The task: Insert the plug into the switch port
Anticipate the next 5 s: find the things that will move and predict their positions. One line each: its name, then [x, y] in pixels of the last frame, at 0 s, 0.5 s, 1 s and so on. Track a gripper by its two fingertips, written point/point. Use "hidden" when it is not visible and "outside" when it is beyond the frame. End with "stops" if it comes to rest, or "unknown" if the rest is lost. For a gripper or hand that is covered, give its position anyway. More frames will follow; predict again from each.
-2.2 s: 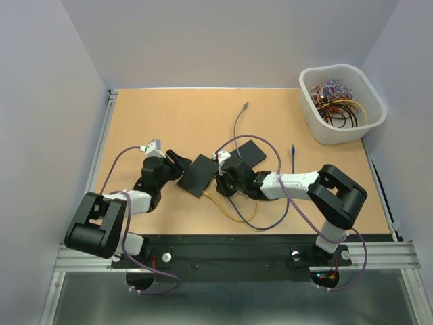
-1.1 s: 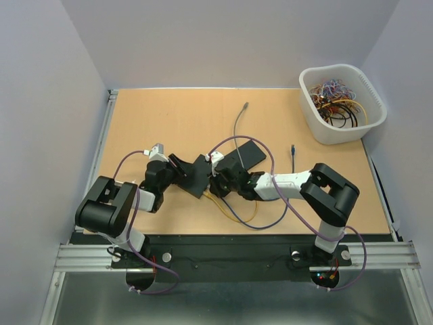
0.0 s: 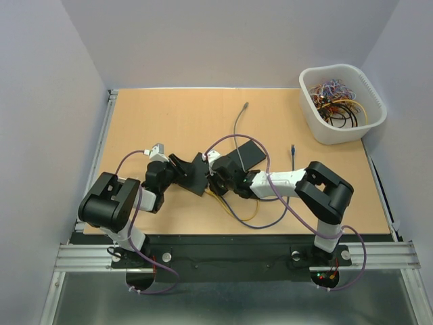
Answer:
black network switch: [195, 175] [194, 174] [194, 175] [190, 174] [185, 173] [185, 172] stops
yellow ethernet cable: [245, 216] [245, 216] [244, 216] [238, 217] [230, 218] [229, 218] stops
blue ethernet cable: [250, 226] [249, 226] [249, 225] [245, 222] [241, 219] [240, 219] stops
robot's left gripper: [187, 167]/[193, 164] [187, 167]/[193, 164] [187, 167]/[193, 164] [184, 166]/[190, 164] [192, 167]/[197, 165] [191, 167]/[196, 165] [198, 169]/[203, 167] [184, 155]/[189, 152] [172, 161]/[178, 157] [175, 163]/[180, 160] [191, 169]/[196, 166]
robot's right gripper: [210, 187]/[212, 186] [209, 189]/[210, 187] [207, 190]/[209, 188] [205, 189]/[206, 187] [195, 187]/[196, 185] [196, 187]/[198, 184] [198, 188]/[205, 179] [199, 193]/[205, 185] [200, 188]/[203, 185] [201, 189]/[201, 189] [194, 187]/[195, 187]

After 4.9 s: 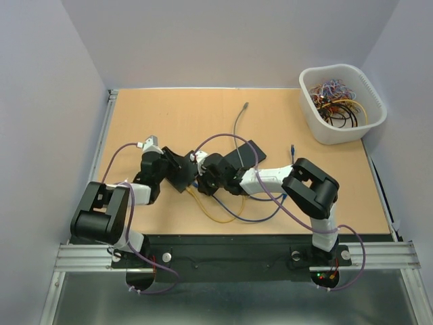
grey ethernet cable: [237, 149] [237, 149] [237, 149] [237, 149] [237, 149] [237, 149] [237, 149] [236, 149] [238, 145] [224, 163] [213, 199]
robot's left gripper: [180, 162]/[185, 159] [190, 175]/[194, 172] [189, 155]/[195, 151] [169, 142]/[174, 138] [167, 153]/[173, 149] [174, 152]/[180, 149] [187, 158]/[192, 156] [189, 158]/[195, 156] [199, 157]/[205, 156] [209, 155]/[217, 155] [192, 157]/[201, 154]
robot's right gripper: [198, 189]/[198, 188] [192, 186]/[197, 181] [193, 194]/[204, 183] [205, 186]/[221, 175] [223, 182]/[237, 175] [243, 165]/[258, 164] [242, 176]/[251, 175] [244, 181]/[246, 181] [241, 167]/[242, 167] [234, 186]/[234, 186] [240, 232]/[241, 232]

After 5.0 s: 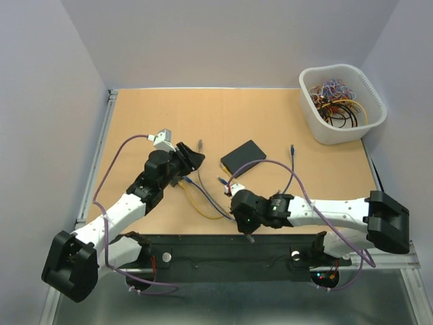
grey ethernet cable: [213, 199] [219, 204] [219, 204] [219, 204] [222, 203] [231, 201] [242, 207] [238, 217] stops
robot's left gripper: [194, 158]/[203, 155] [181, 155]/[190, 151] [182, 155]/[191, 152] [180, 157]/[190, 154] [179, 157]/[188, 153] [179, 158]/[188, 154] [181, 156]/[189, 153] [185, 154]/[193, 151] [190, 159]/[198, 156] [192, 162]/[199, 159] [194, 161]/[196, 161]
robot's right gripper: [239, 230]/[240, 229] [225, 220]/[246, 209] [217, 165]/[231, 163] [207, 152]/[216, 151] [206, 156]/[212, 155] [207, 155]/[208, 155] [217, 159]/[217, 159] [204, 175]/[204, 175] [204, 174]/[204, 173] [197, 177]/[198, 177] [198, 175]/[199, 175]

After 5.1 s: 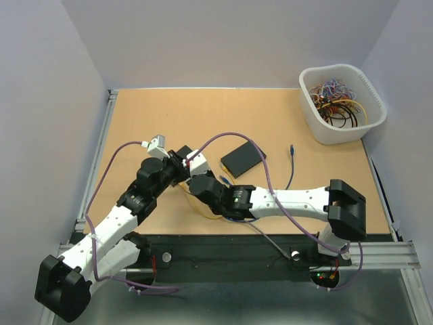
grey ethernet cable: [240, 217] [242, 215] [245, 207] [247, 212] [246, 213] [244, 213] [258, 213] [283, 210] [279, 242] [275, 238] [269, 233]
robot's left gripper: [194, 162]/[196, 162] [195, 157]/[197, 157] [199, 153]/[200, 154] [202, 158]/[203, 160] [201, 159]/[202, 161] [201, 160]/[201, 162] [204, 157]/[207, 165] [205, 153]/[215, 156] [213, 137]/[223, 138] [219, 143]/[227, 142] [218, 147]/[227, 146]
robot's right gripper: [198, 176]/[198, 176] [194, 178]/[214, 166] [207, 179]/[213, 168] [192, 183]/[195, 176] [191, 180]/[193, 174] [192, 177]/[192, 177] [203, 181]/[203, 180] [241, 180]/[242, 180] [257, 187]/[258, 187] [251, 184]/[252, 184] [244, 181]/[245, 181]

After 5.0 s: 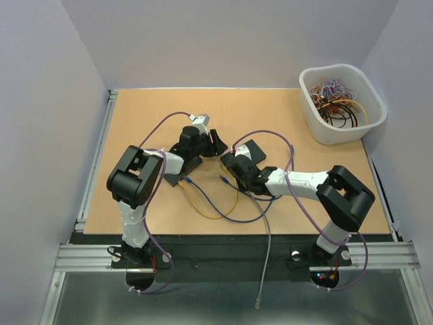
black network switch: [244, 158] [243, 158] [243, 157] [243, 156] [242, 155] [242, 155] [241, 155] [239, 153] [236, 153] [232, 153] [228, 154]
grey ethernet cable: [269, 234] [270, 232] [268, 231] [265, 231] [267, 230] [272, 228] [279, 223] [279, 220] [278, 218] stops
robot's left gripper: [218, 146]/[227, 146] [222, 145]/[231, 145] [228, 148]/[236, 149] [228, 149]/[236, 150] [228, 150]/[236, 151] [227, 151]/[235, 152] [227, 151]/[235, 153] [225, 152]/[232, 153] [223, 153]/[231, 154] [221, 154]/[228, 155] [216, 156]/[223, 157]
robot's right gripper: [244, 181]/[244, 181] [247, 178]/[248, 178] [242, 179]/[243, 179] [242, 177]/[243, 177] [243, 178]/[243, 178] [243, 178]/[244, 178] [243, 176]/[243, 175] [244, 172]/[245, 171] [239, 175]/[240, 174] [238, 175]/[238, 174] [234, 176]/[235, 175]

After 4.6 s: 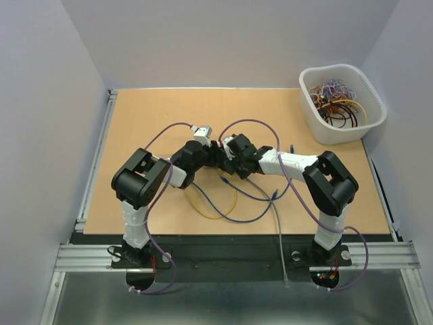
black network switch: [231, 153] [226, 154] [218, 156] [216, 157] [220, 161] [223, 164] stops
yellow ethernet cable: [221, 215] [220, 215] [217, 215] [214, 215] [213, 217] stops
blue ethernet cable: [275, 198] [275, 198] [273, 199] [272, 199] [269, 201] [265, 202] [265, 202] [265, 202] [264, 203] [261, 205] [257, 217]
grey ethernet cable: [277, 216] [276, 217] [271, 219] [269, 220] [272, 226] [276, 232] [276, 232] [276, 232] [276, 232] [275, 232] [268, 235]
robot's left gripper: [219, 154]/[227, 155] [214, 157]/[222, 158] [204, 159]/[212, 159] [201, 158]/[209, 159] [206, 160]/[214, 160] [209, 163]/[216, 164] [204, 165]/[211, 165] [204, 166]/[211, 166] [204, 165]/[211, 166] [204, 163]/[210, 163] [204, 154]/[210, 155]
robot's right gripper: [237, 174]/[238, 174] [233, 177]/[233, 176] [223, 179]/[224, 178] [220, 179]/[221, 178] [213, 187]/[222, 178] [219, 161]/[239, 151] [267, 154]/[285, 155] [278, 153]/[289, 156] [278, 153]/[280, 154] [273, 149]/[274, 149] [232, 168]/[233, 167]

